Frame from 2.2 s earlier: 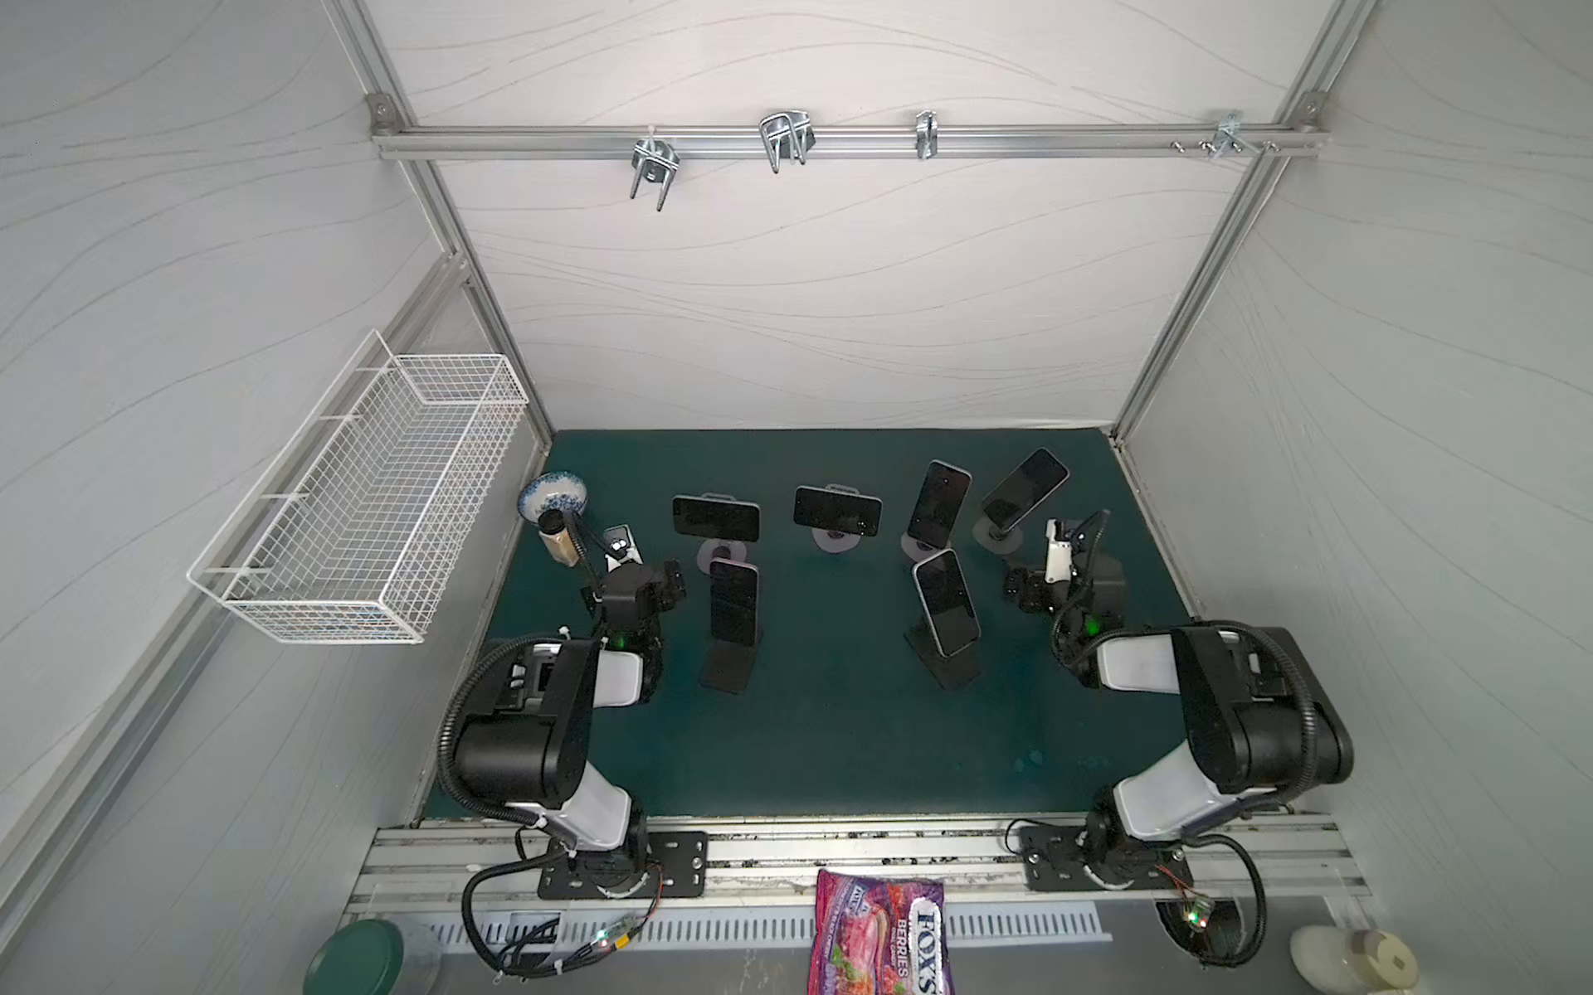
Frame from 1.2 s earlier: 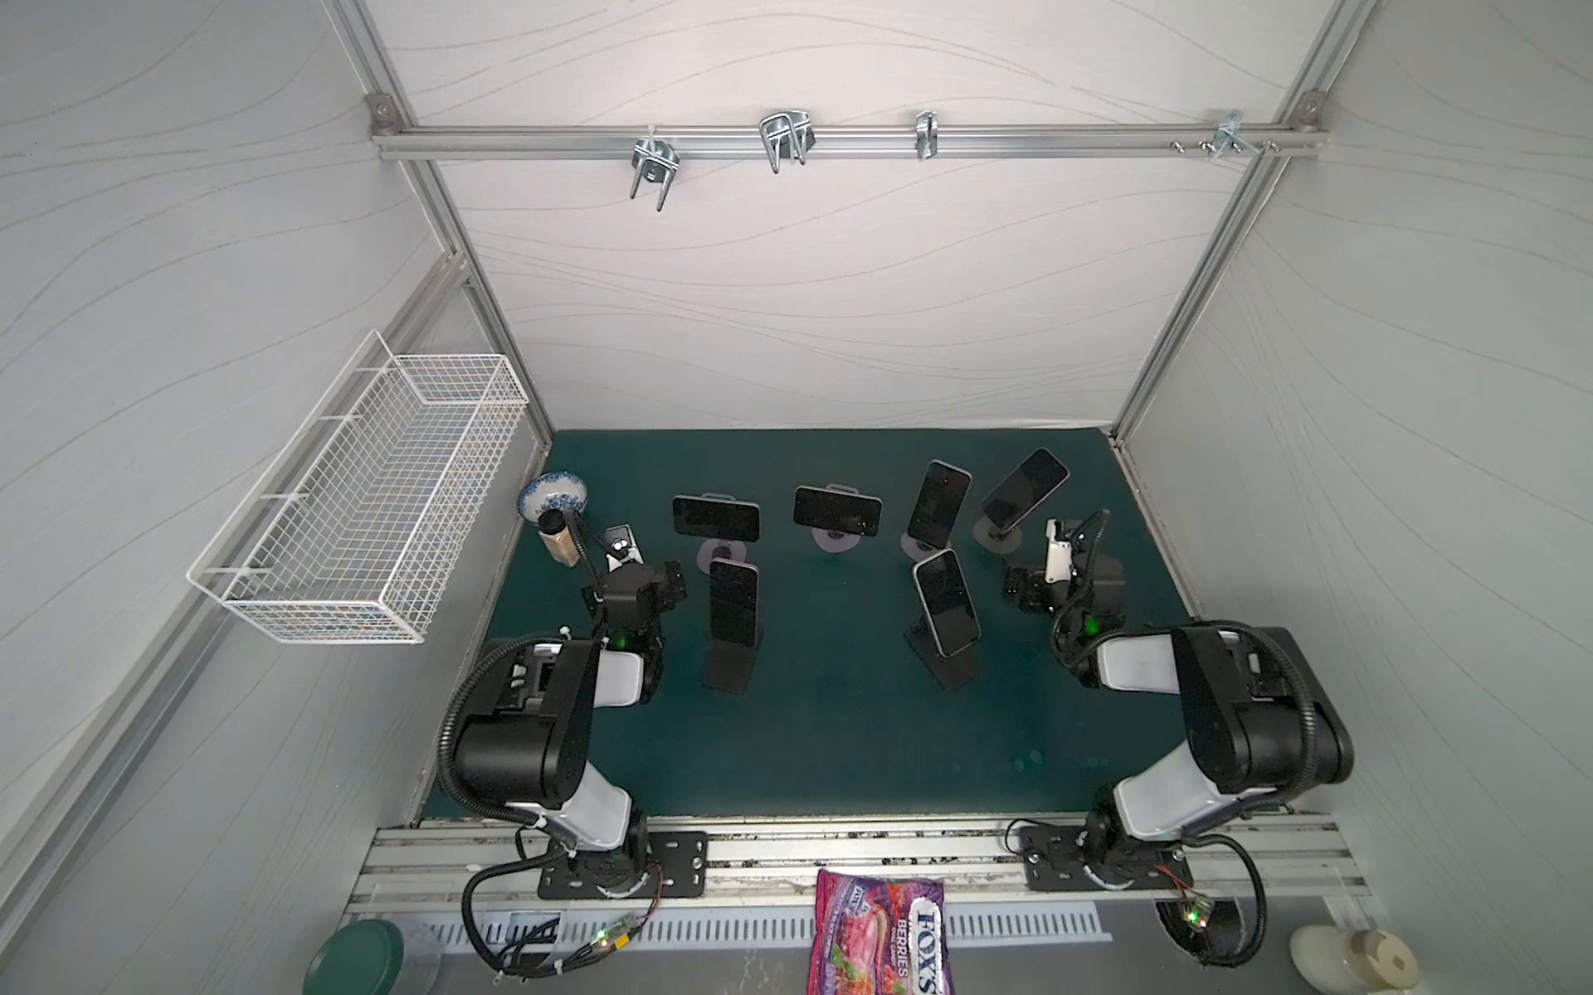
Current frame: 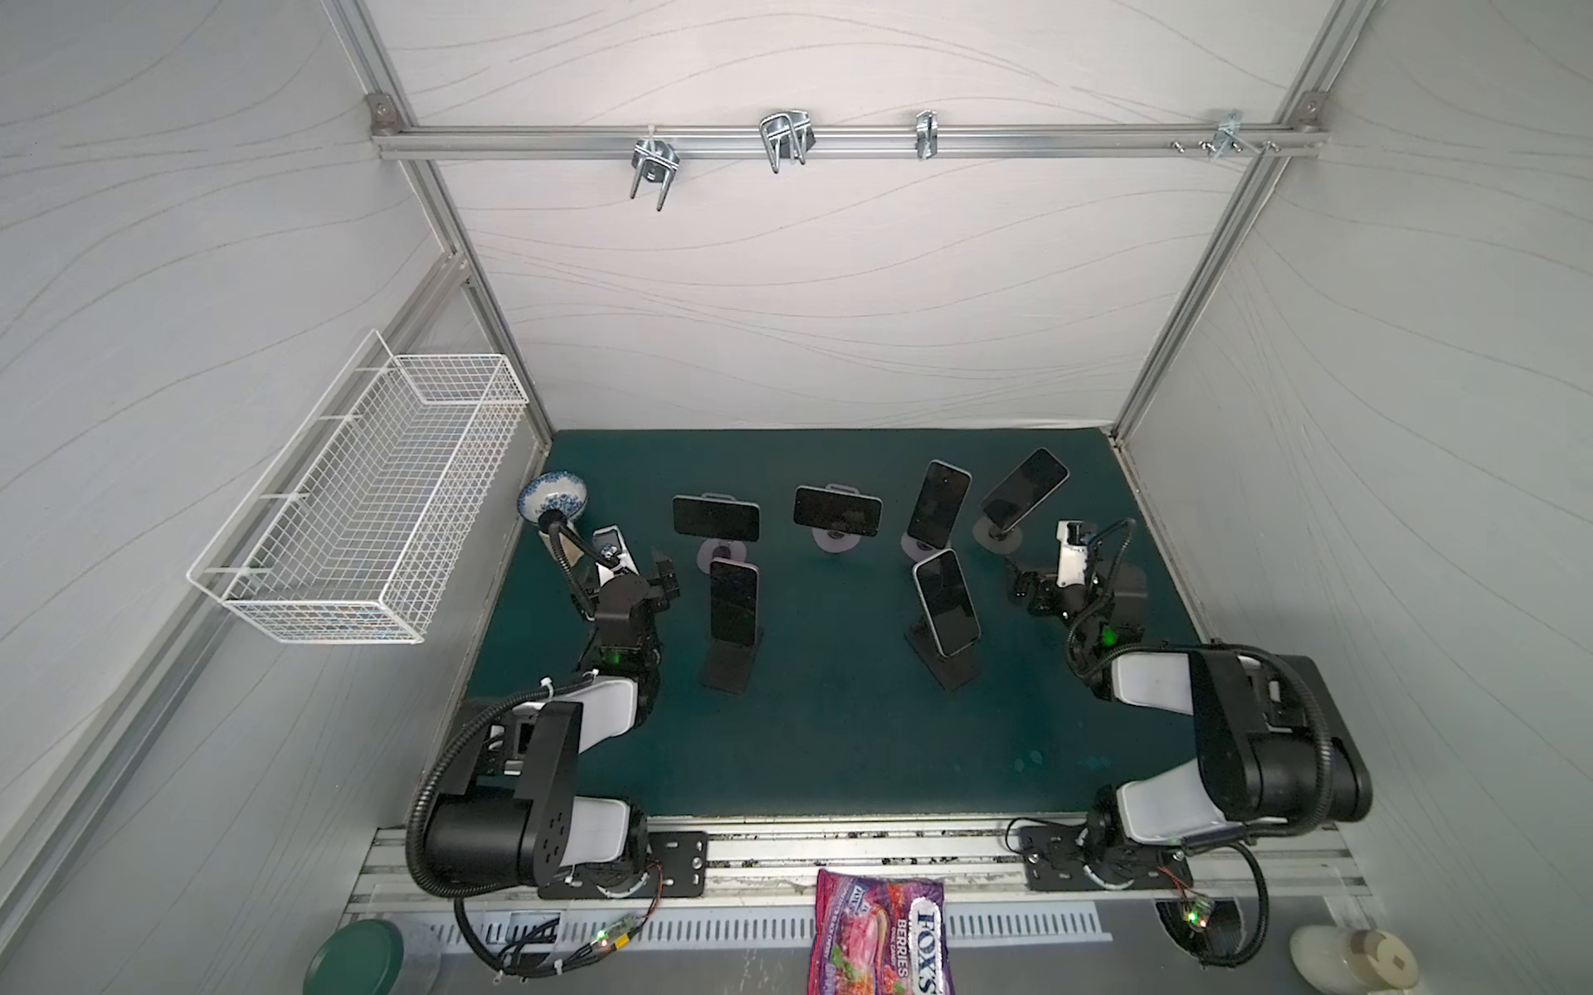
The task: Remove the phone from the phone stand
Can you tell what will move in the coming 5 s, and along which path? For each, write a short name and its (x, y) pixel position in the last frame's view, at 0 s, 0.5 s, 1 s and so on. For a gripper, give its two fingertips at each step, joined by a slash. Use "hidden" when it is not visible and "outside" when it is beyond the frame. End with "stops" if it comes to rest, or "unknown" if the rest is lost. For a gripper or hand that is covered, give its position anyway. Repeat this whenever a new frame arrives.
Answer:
left gripper: (575, 590)/(662, 557) (564, 566)/(645, 531) (578, 552)/(650, 527) (673, 562)/(699, 574) (732, 578)/(756, 599) (790, 617)/(821, 630) (829, 624)/(868, 631) (843, 626)/(883, 633) (848, 623)/(887, 626) stops
right gripper: (1013, 575)/(1098, 530) (1022, 572)/(1065, 545) (1023, 565)/(1040, 551) (1014, 564)/(1028, 548) (986, 589)/(993, 567) (975, 618)/(978, 595) (982, 633)/(984, 613) (979, 646)/(986, 626) (972, 647)/(978, 626) (962, 642)/(967, 619) (943, 630)/(948, 608)

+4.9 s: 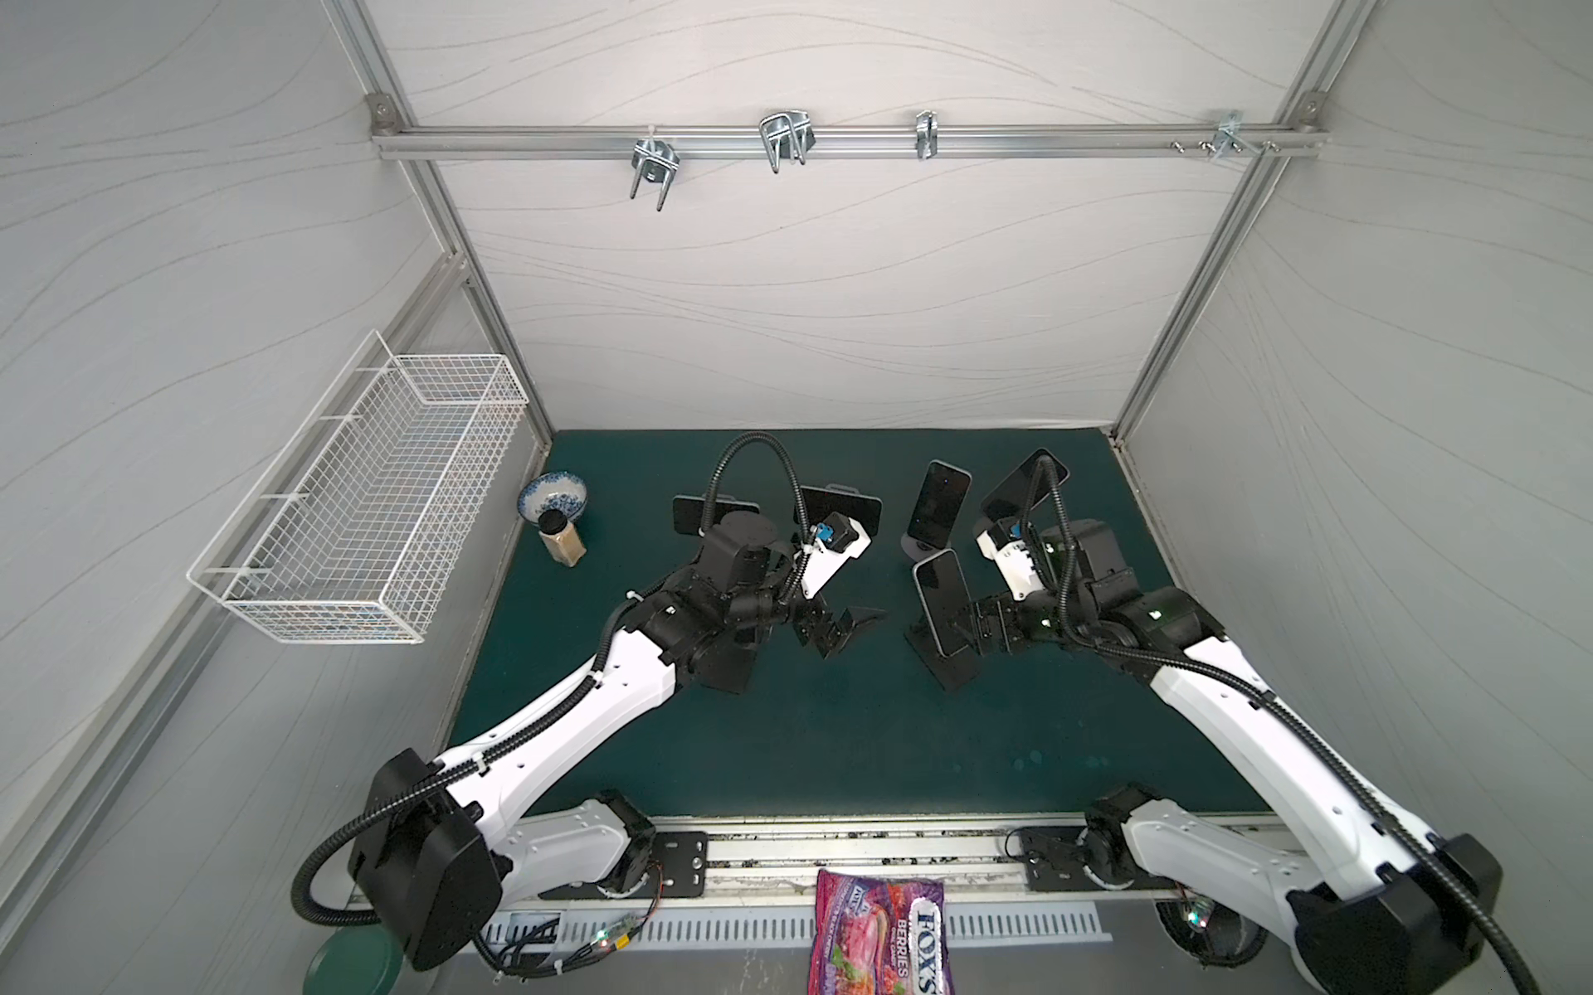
left gripper: (849, 619)/(889, 614) (851, 627)/(889, 622) (858, 637)/(895, 634) (859, 645)/(896, 643) (861, 649)/(898, 646) stops

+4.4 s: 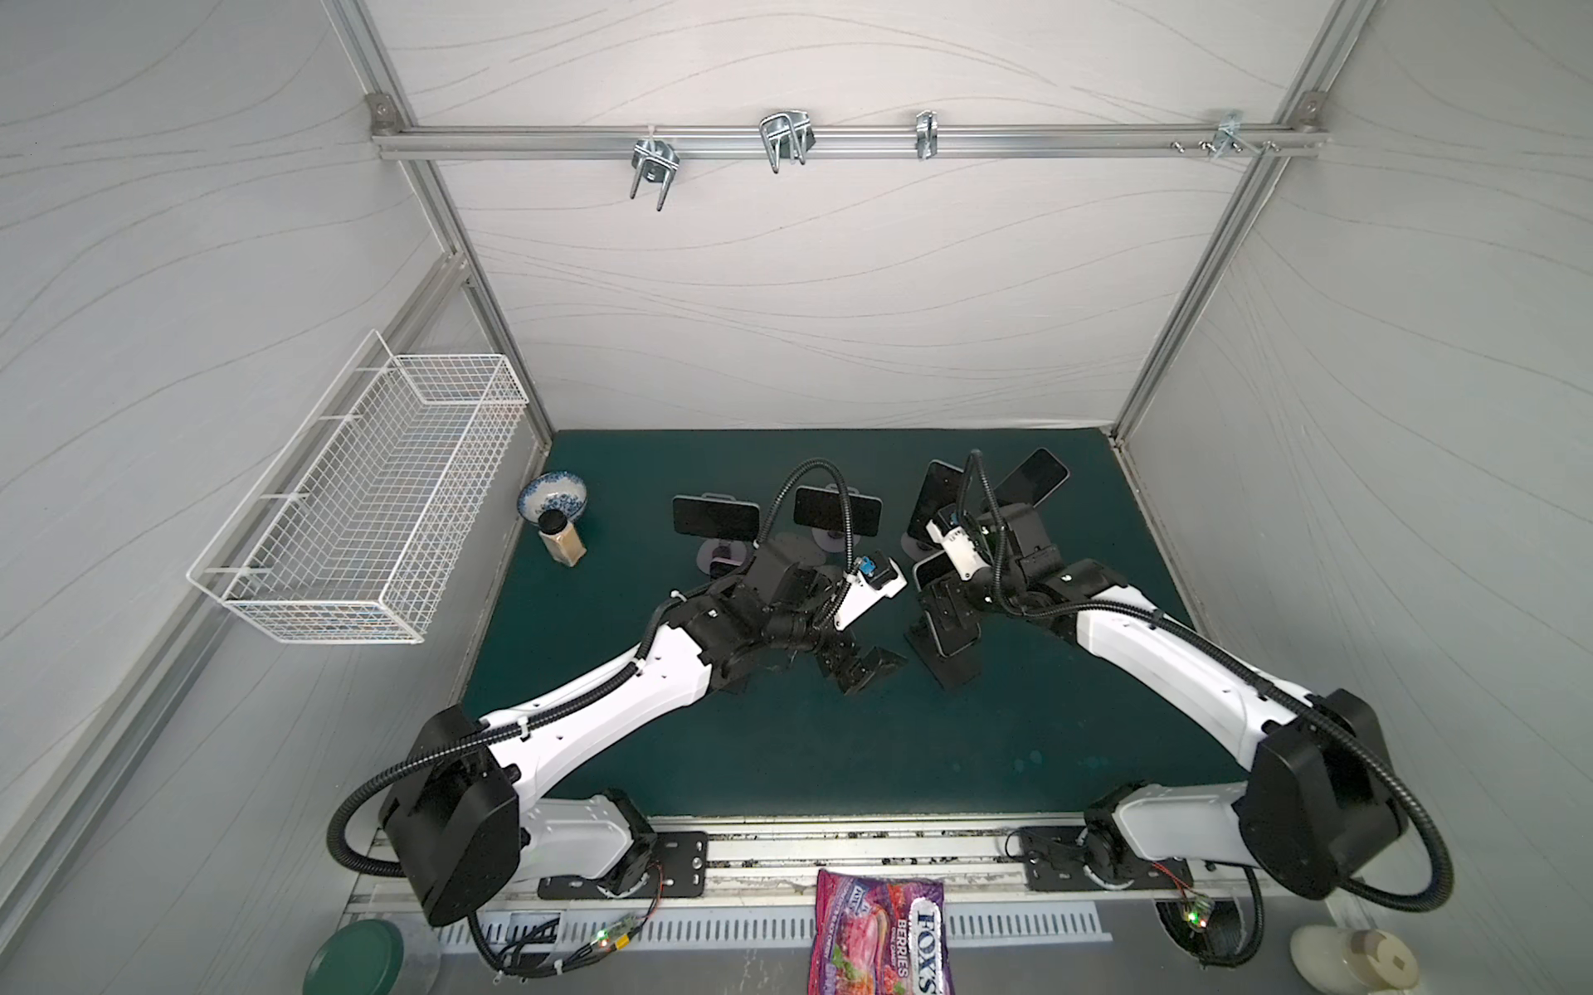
white-edged black smartphone: (946, 602) (949, 594) (952, 585) (965, 577) (987, 620) (970, 679) (967, 718) (969, 735) (974, 737) stops
left gripper: (866, 659)/(904, 659) (868, 657)/(906, 656) (870, 655)/(908, 653) (874, 651)/(912, 650) (878, 670)/(920, 667) (850, 687)/(889, 679) (831, 703)/(866, 692) (826, 707)/(858, 694) (830, 705)/(862, 691) stops
right gripper: (926, 614)/(968, 599) (929, 607)/(972, 592) (932, 600)/(977, 585) (943, 592)/(990, 580) (960, 630)/(1010, 620) (945, 681)/(995, 671) (940, 713)/(992, 705) (942, 726)/(994, 719) stops

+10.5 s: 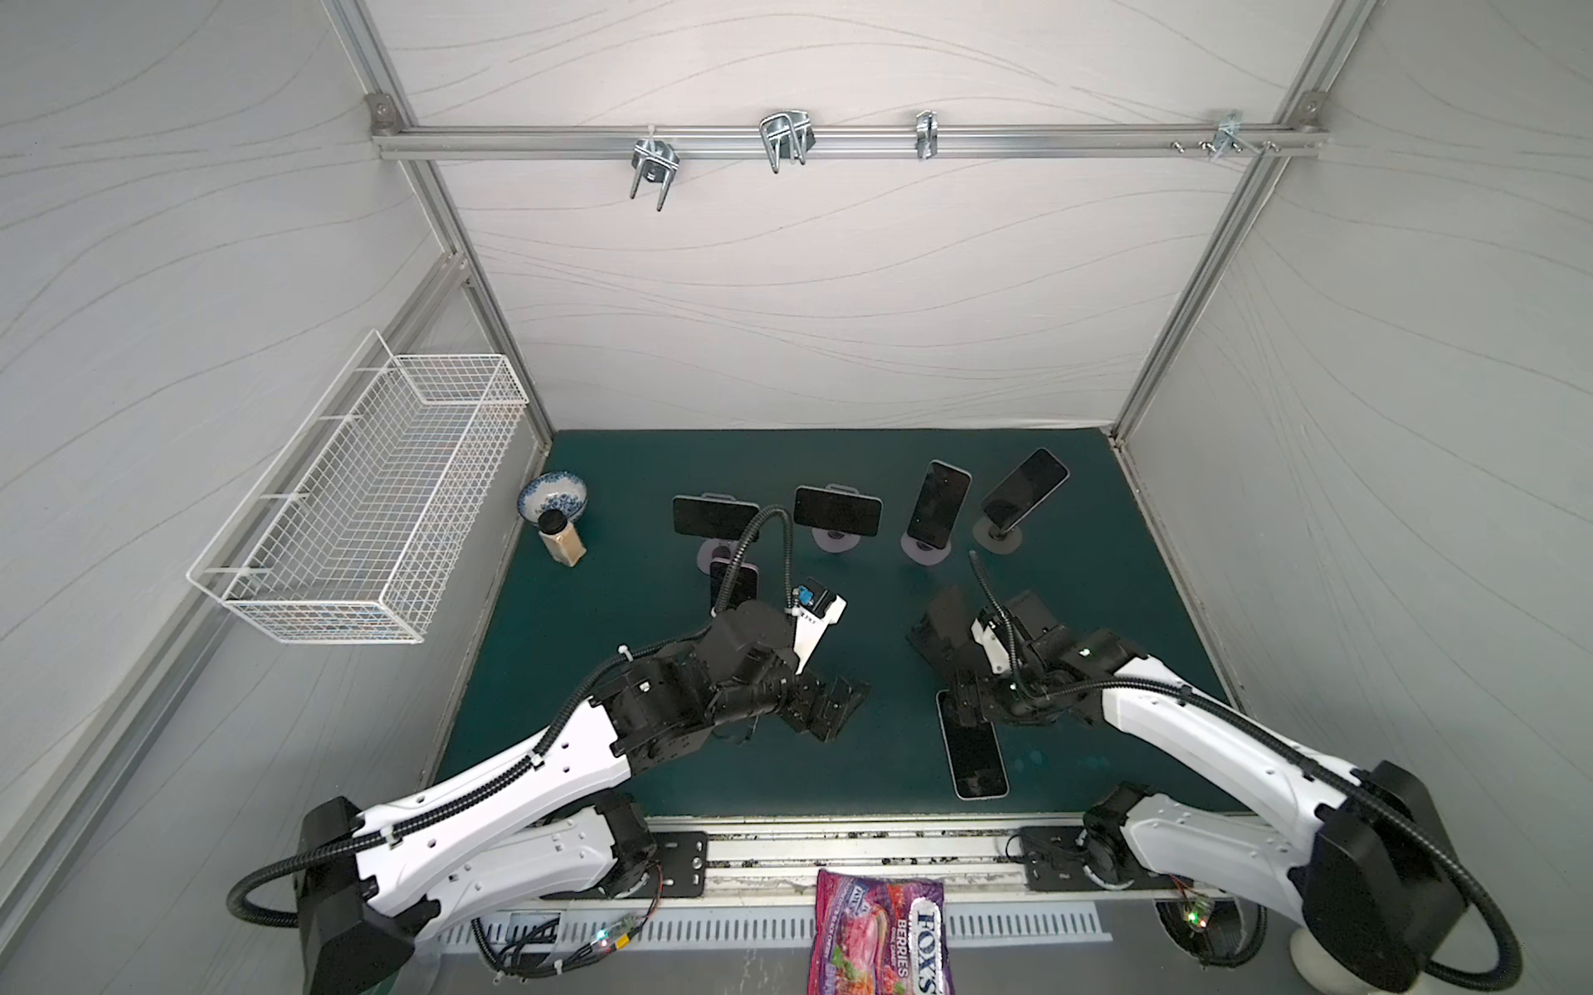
left gripper: (836, 704)/(869, 687) (844, 692)/(874, 674) (841, 654)/(869, 634) (831, 638)/(854, 613) (815, 632)/(837, 603) (793, 634)/(816, 606) (758, 634)/(776, 608) (726, 631)/(739, 605) (736, 636)/(751, 612) stops
right gripper: (951, 714)/(1011, 711) (946, 692)/(991, 689) (928, 644)/(948, 624) (925, 635)/(939, 614) (919, 634)/(931, 610) (914, 639)/(926, 614) (899, 651)/(917, 642) (873, 660)/(902, 676) (859, 655)/(889, 673) (853, 659)/(883, 676) (846, 663)/(874, 679)

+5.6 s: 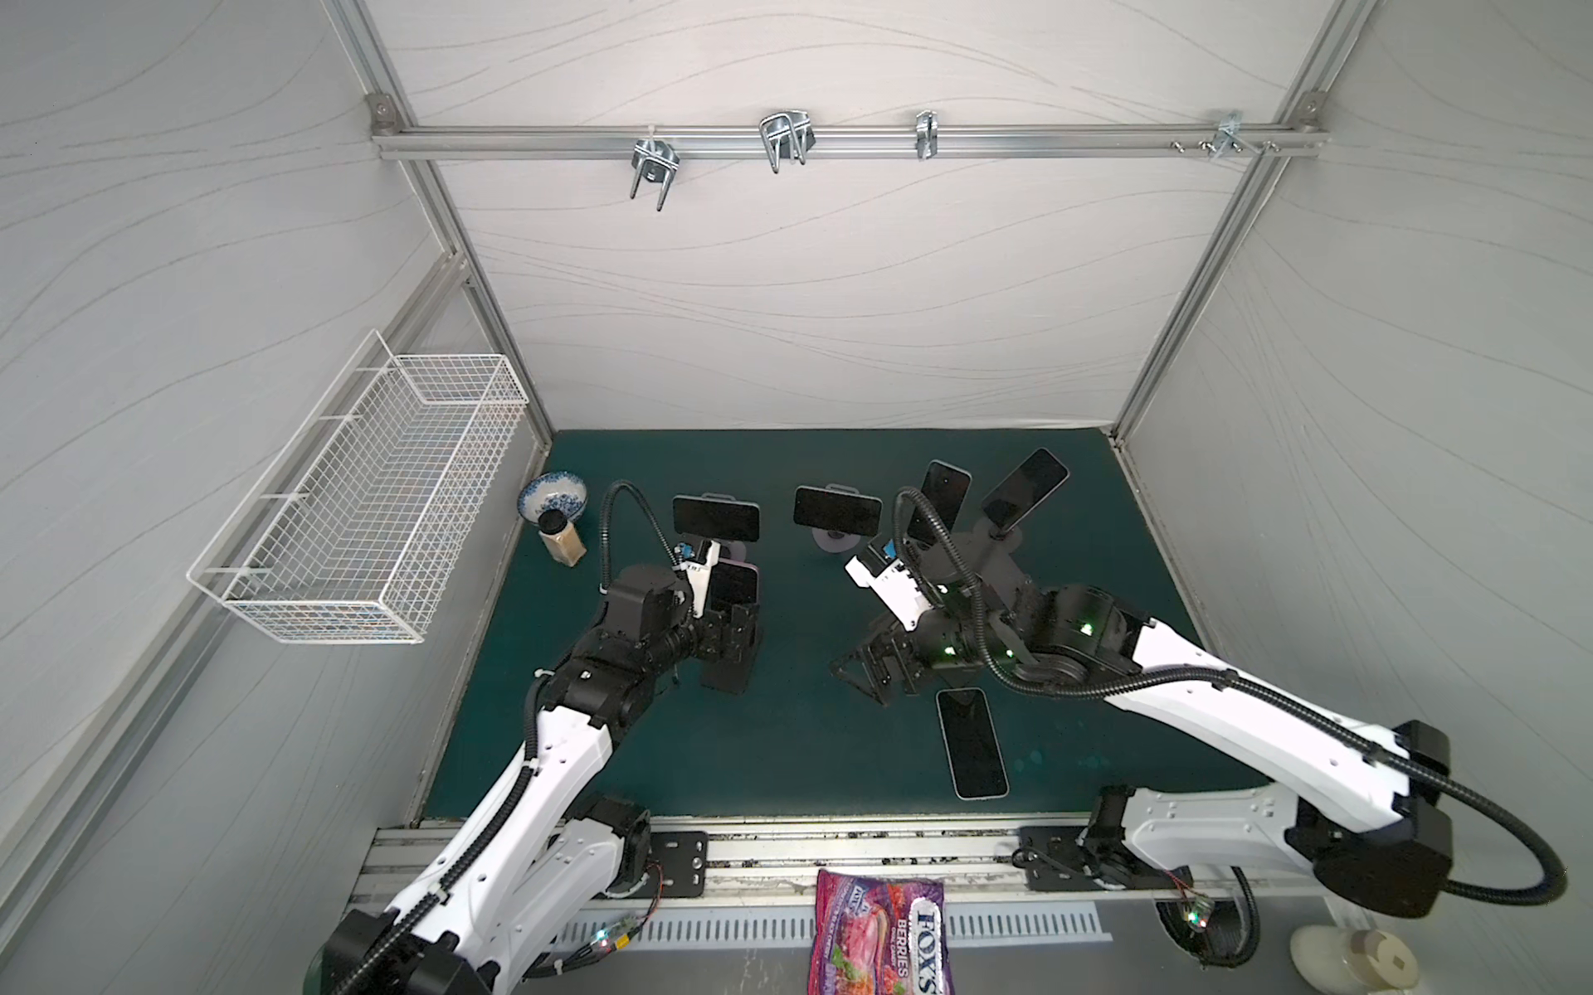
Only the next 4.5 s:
right gripper: (836, 669)/(864, 684) (826, 663)/(854, 678) (808, 654)/(835, 672) (793, 646)/(820, 666) (787, 634)/(814, 654) (796, 614)/(820, 631) (789, 618)/(814, 634) (788, 618)/(813, 634) (794, 621)/(818, 637) (804, 627)/(829, 642)

